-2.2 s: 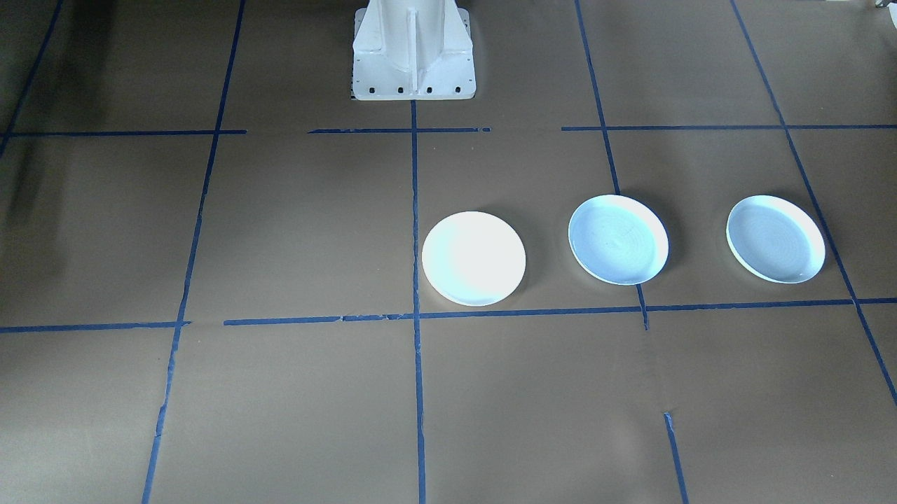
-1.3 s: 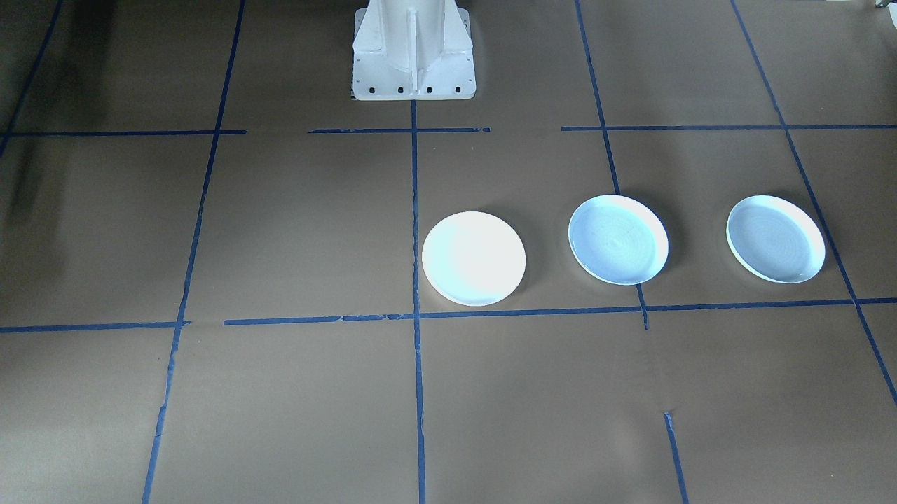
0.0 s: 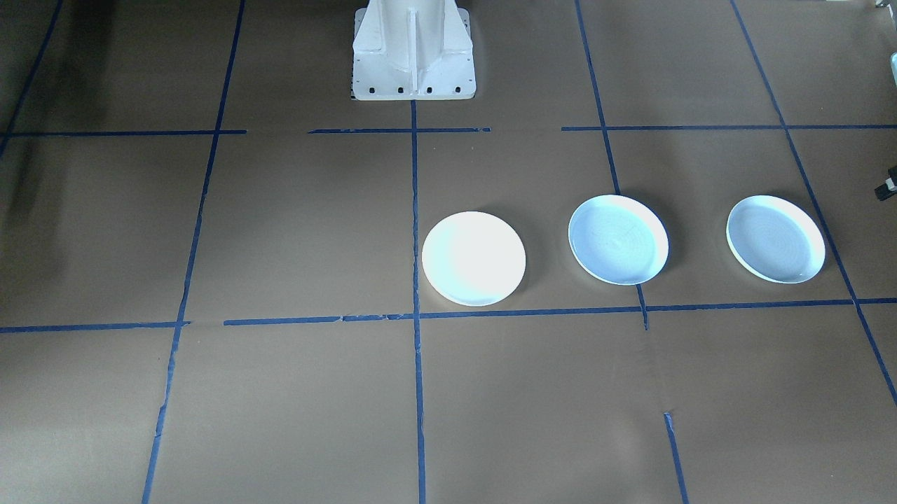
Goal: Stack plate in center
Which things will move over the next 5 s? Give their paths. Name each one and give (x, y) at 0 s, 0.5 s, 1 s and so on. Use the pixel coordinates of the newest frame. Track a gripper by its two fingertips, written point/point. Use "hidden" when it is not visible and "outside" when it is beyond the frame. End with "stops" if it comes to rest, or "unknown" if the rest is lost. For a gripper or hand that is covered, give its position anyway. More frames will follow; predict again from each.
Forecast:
light blue plate: (775, 239) (775, 239) (775, 239) (775, 239) (775, 239) (775, 240) (776, 244) (776, 248) (763, 241) (745, 231) (727, 220)
gripper: (877, 192)/(882, 197) (846, 216)/(853, 213) (815, 239)/(824, 229) (807, 246)/(817, 233) (806, 247)/(817, 234) (807, 248)/(817, 236) (809, 248)/(819, 240) (812, 248)/(820, 244) (801, 239)/(808, 237) (784, 227)/(791, 225) (768, 215)/(775, 214)

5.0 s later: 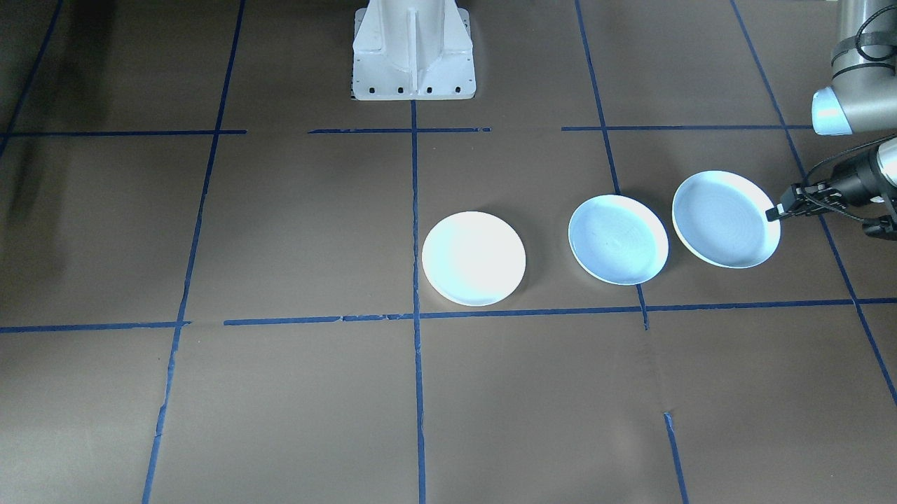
light blue plate: (726, 220) (690, 223) (654, 225) (632, 227) (627, 228) (622, 228) (622, 229) (621, 232) (619, 236) stops
gripper: (767, 214)/(774, 213) (730, 217)/(738, 215) (694, 220)/(702, 217) (673, 221)/(681, 218) (668, 221)/(676, 218) (663, 221)/(670, 217) (663, 222)/(670, 218) (662, 223)/(669, 219) (660, 223)/(668, 221) (657, 224)/(666, 223) (634, 228)/(643, 223)

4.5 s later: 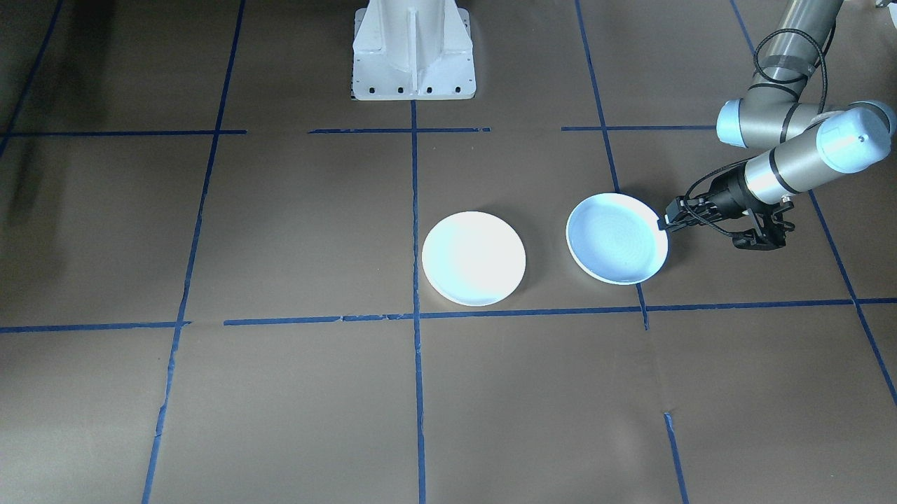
white plate: (474, 259) (474, 259) (474, 259) (474, 259) (474, 259) (474, 259) (474, 259) (474, 259) (472, 260) (472, 261) (519, 255)
gripper: (659, 224)/(667, 223) (635, 227)/(645, 223) (605, 229)/(614, 223) (559, 228)/(567, 221) (513, 227)/(521, 219) (505, 233)/(512, 225) (505, 240)/(512, 232) (506, 247)/(513, 240) (509, 250)/(515, 245) (516, 252)/(521, 248) (563, 247)/(569, 242)

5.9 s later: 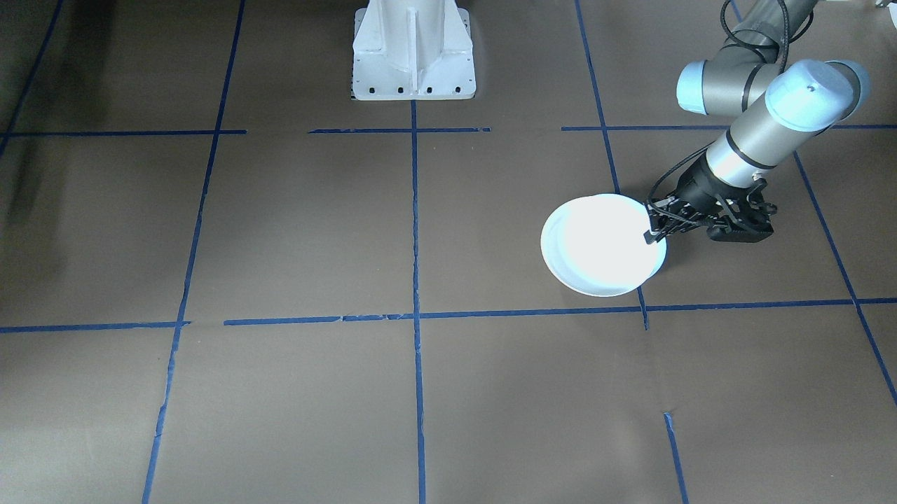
white plate: (601, 245) (618, 241) (634, 236) (637, 236) (636, 238) (635, 239) (631, 237) (626, 236) (619, 237) stops
gripper: (646, 238)/(653, 232) (661, 234)/(668, 228) (676, 229)/(683, 224) (679, 229)/(686, 223) (677, 231)/(684, 224) (676, 232)/(683, 225) (673, 230)/(680, 223) (671, 225)/(678, 221) (669, 220)/(675, 222) outside outside

